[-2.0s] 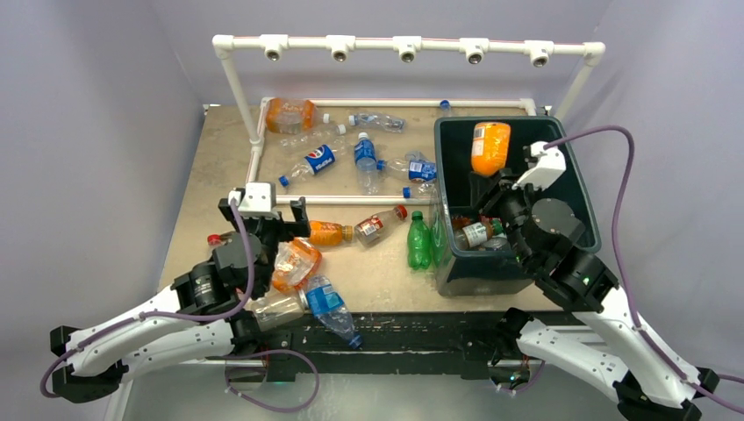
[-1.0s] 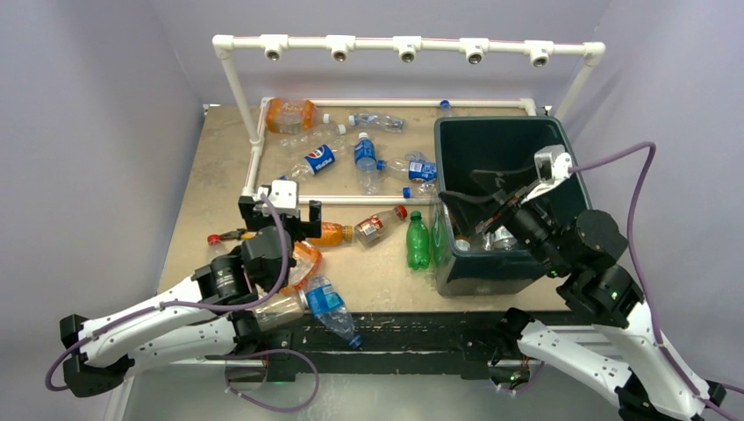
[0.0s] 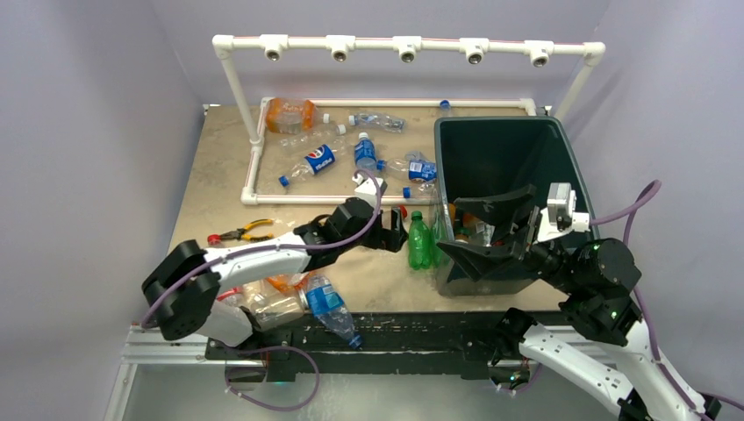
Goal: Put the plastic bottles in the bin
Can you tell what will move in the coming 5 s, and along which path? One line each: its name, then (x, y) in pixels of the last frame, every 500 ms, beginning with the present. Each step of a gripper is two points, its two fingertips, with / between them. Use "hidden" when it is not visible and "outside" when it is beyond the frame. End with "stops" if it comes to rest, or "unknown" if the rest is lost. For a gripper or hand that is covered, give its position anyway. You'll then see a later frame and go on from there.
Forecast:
green plastic bottle: (418, 241) (420, 241) (417, 240) (410, 234) (388, 206) (347, 208) (356, 220) (362, 221) (364, 220) (397, 201) (493, 163)
robot's left gripper: (377, 226)/(406, 234) (396, 239)/(422, 242) (405, 240)/(426, 242) (407, 242)/(421, 243) (377, 198)/(392, 205) (345, 203)/(357, 225) (353, 214)/(361, 240) (361, 214)/(369, 239) (359, 213)/(368, 237) (340, 189)/(364, 222) (300, 181)/(335, 197)
robot's right gripper: (436, 235)/(452, 199) (437, 234)/(453, 200) (439, 234)/(456, 200) (440, 233)/(457, 200) (441, 226)/(459, 193) (407, 192)/(423, 159) (379, 194)/(389, 165) (362, 201)/(369, 177) (360, 194)/(362, 188) (379, 175)/(385, 167) (527, 133)/(536, 126)

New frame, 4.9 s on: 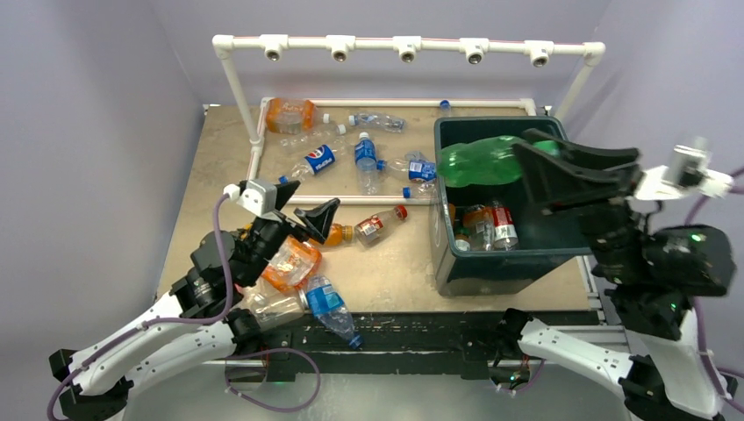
green plastic bottle: (493, 160) (493, 177) (488, 192) (471, 201) (468, 214) (466, 233) (466, 233) (466, 233) hidden hidden hidden
robot's left gripper: (302, 180)/(336, 197) (255, 189)/(296, 187) (253, 195)/(294, 192) (253, 194)/(294, 191) (255, 195)/(297, 193) (256, 194)/(298, 193) (273, 193)/(313, 195) (300, 225)/(336, 224) (307, 261)/(340, 252) (312, 268)/(345, 262) (346, 306)/(379, 302)
robot's right gripper: (512, 136)/(521, 127) (512, 145)/(525, 146) (498, 166)/(510, 168) (475, 174)/(487, 175) (462, 173)/(497, 175) (471, 172)/(500, 164) (388, 172)/(419, 153) (422, 182)/(450, 159) (426, 194)/(453, 172) (427, 203)/(453, 180) (430, 207)/(456, 184)

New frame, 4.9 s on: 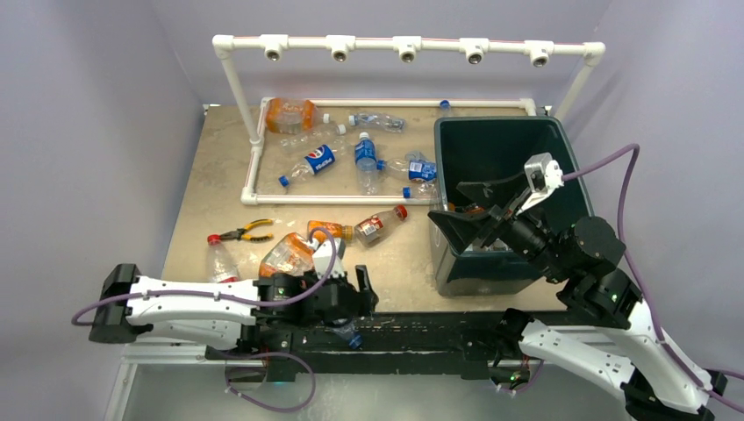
large crumpled bottle with blue label: (330, 311) (333, 311) (336, 311) (338, 308) (350, 303) (364, 268) (340, 198) (336, 158) (333, 147) (326, 144) (335, 142)
robot's left gripper: (343, 298)/(376, 296) (325, 320)/(357, 306) (315, 309)/(336, 299) (325, 306)/(340, 298) (339, 294)/(342, 293) (357, 261)/(357, 261) (326, 180)/(326, 180) (313, 152)/(313, 152) (316, 147)/(316, 147) (313, 147)/(313, 147) (318, 153)/(321, 150)
robot's right gripper: (429, 207)/(455, 183) (435, 212)/(462, 188) (432, 214)/(458, 191) (429, 215)/(455, 192) (429, 215)/(455, 192) (422, 212)/(445, 183) (393, 201)/(412, 167) (386, 203)/(399, 173) (374, 199)/(380, 171) (365, 199)/(367, 182) (367, 199)/(368, 189)

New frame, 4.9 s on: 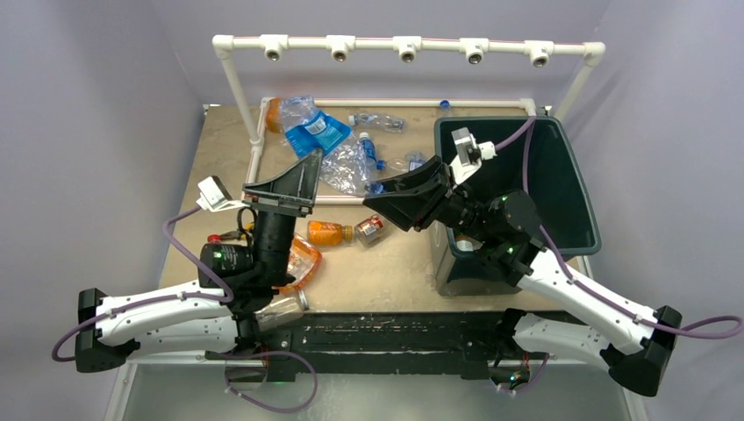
large crumpled bottle with blue label: (327, 145) (394, 123) (393, 162) (383, 175) (385, 181) (380, 176) (378, 178) (387, 194) (418, 215) stops
robot's left gripper: (316, 151)/(317, 149) (224, 118)/(263, 123) (390, 187)/(401, 232) (389, 177)/(391, 214) (393, 199)/(394, 218) (390, 194)/(391, 195) (383, 194)/(383, 195) (384, 207)/(384, 207) (425, 224)/(425, 224) (424, 223)/(424, 224) (415, 213)/(422, 228)
robot's right gripper: (366, 197)/(366, 187) (424, 174)/(431, 164) (416, 198)/(425, 191) (410, 210)/(418, 201) (410, 211)/(417, 203) (407, 211)/(413, 204) (424, 220)/(438, 188) (454, 225)/(462, 177) (437, 223)/(442, 172) (413, 196)/(426, 163) (405, 188)/(410, 175)

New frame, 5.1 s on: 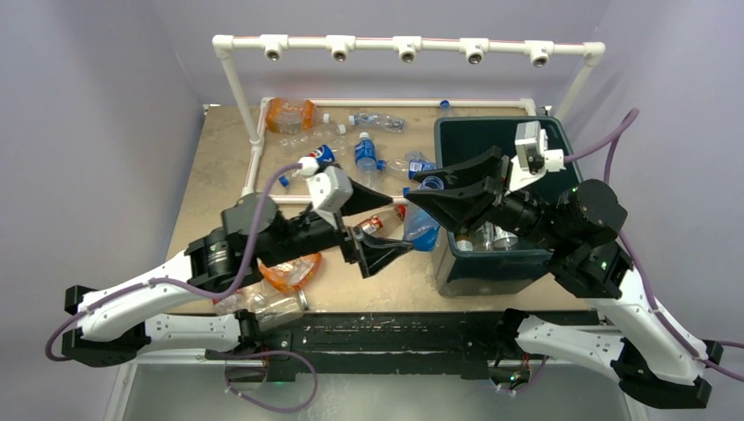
large crumpled bottle with blue label: (424, 216) (494, 153) (487, 182) (484, 208) (475, 217) (463, 218) stops
small clear bottle with red cap: (379, 226) (379, 226) (379, 226) (379, 226) (379, 226) (379, 226) (379, 226) (379, 226) (379, 226) (378, 214) (370, 194)
robot's left gripper: (394, 199)/(413, 239) (311, 178)/(342, 206) (292, 194)/(331, 208) (271, 203)/(312, 208) (269, 212)/(310, 213) (338, 218)/(369, 235) (367, 204)/(390, 227) (368, 208)/(387, 229) (366, 220)/(383, 239) (367, 227)/(376, 237) (348, 180)/(362, 191)
robot's right gripper: (409, 187)/(414, 173) (525, 95)/(537, 86) (480, 141)/(494, 142) (467, 160)/(503, 163) (457, 185)/(483, 163) (447, 205)/(469, 175) (462, 212)/(483, 181) (474, 222)/(494, 189) (469, 221)/(489, 189) (466, 220)/(486, 189) (461, 224)/(473, 185)

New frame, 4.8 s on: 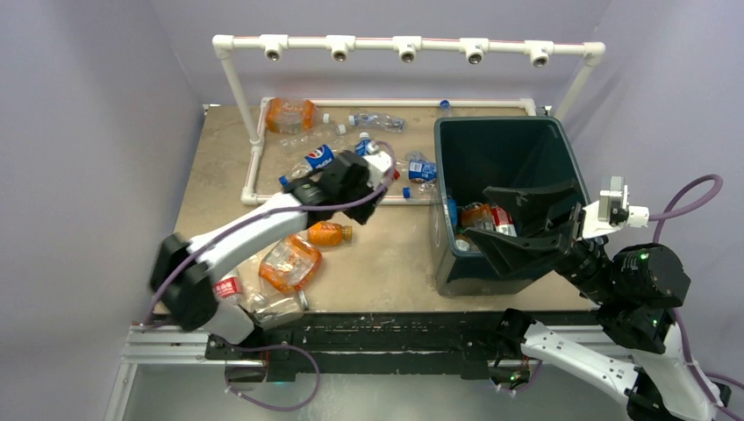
small clear bottle with red cap: (374, 190) (362, 202) (353, 212) (355, 211) (357, 213) (356, 216) (359, 219) (366, 221) (370, 220) (436, 186) (503, 178)
robot's left gripper: (358, 199)/(371, 209) (346, 192)/(356, 210) (357, 212)/(362, 232) (364, 215)/(368, 234) (365, 218)/(368, 236) (363, 223)/(366, 241) (363, 224)/(366, 244) (360, 218)/(366, 245) (362, 220)/(367, 243) (331, 200)/(349, 228) (266, 192)/(301, 198)
robot's right gripper: (464, 222)/(481, 188) (417, 209)/(428, 173) (380, 203)/(390, 172) (366, 209)/(374, 175) (349, 214)/(357, 185) (337, 210)/(344, 193) (339, 212)/(345, 196) (356, 211)/(363, 195) (359, 210)/(366, 194) (408, 171)/(418, 155) (513, 151)/(529, 148)

